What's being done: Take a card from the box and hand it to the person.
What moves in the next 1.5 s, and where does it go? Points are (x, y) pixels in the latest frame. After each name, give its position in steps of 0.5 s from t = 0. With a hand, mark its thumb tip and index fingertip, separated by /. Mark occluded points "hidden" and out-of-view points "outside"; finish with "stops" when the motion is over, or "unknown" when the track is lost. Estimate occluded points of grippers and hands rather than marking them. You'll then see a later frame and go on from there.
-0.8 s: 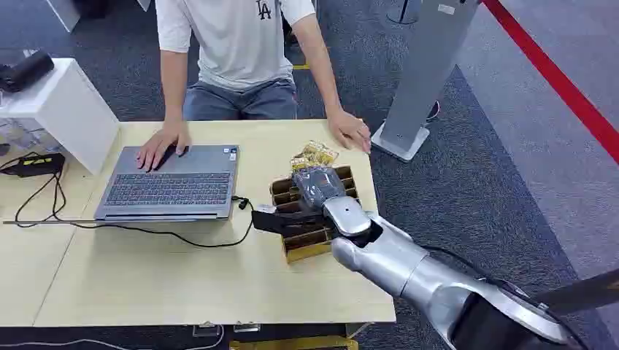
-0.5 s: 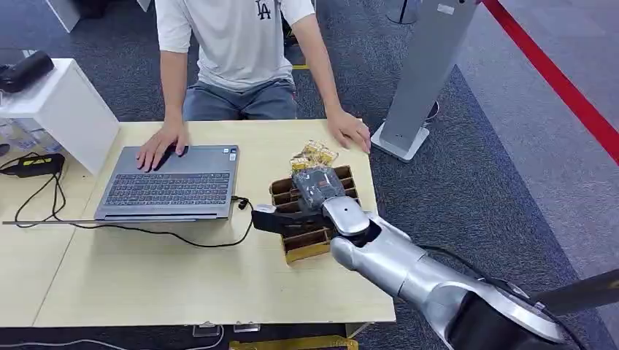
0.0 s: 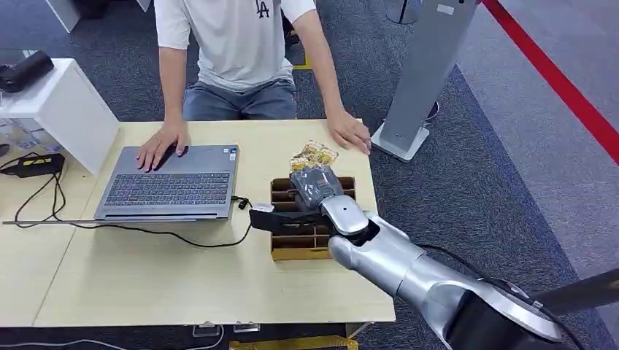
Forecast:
yellow patterned card: (320, 153) (320, 153) (304, 143) (288, 133)
human hand on the right: (348, 149)/(368, 154) (317, 138)/(332, 155) (301, 133)/(314, 145) (284, 129)/(297, 136)
five-fingered robot hand: (297, 197)/(293, 175) (298, 195)/(294, 173) (293, 186)/(292, 147) (287, 177)/(290, 120)

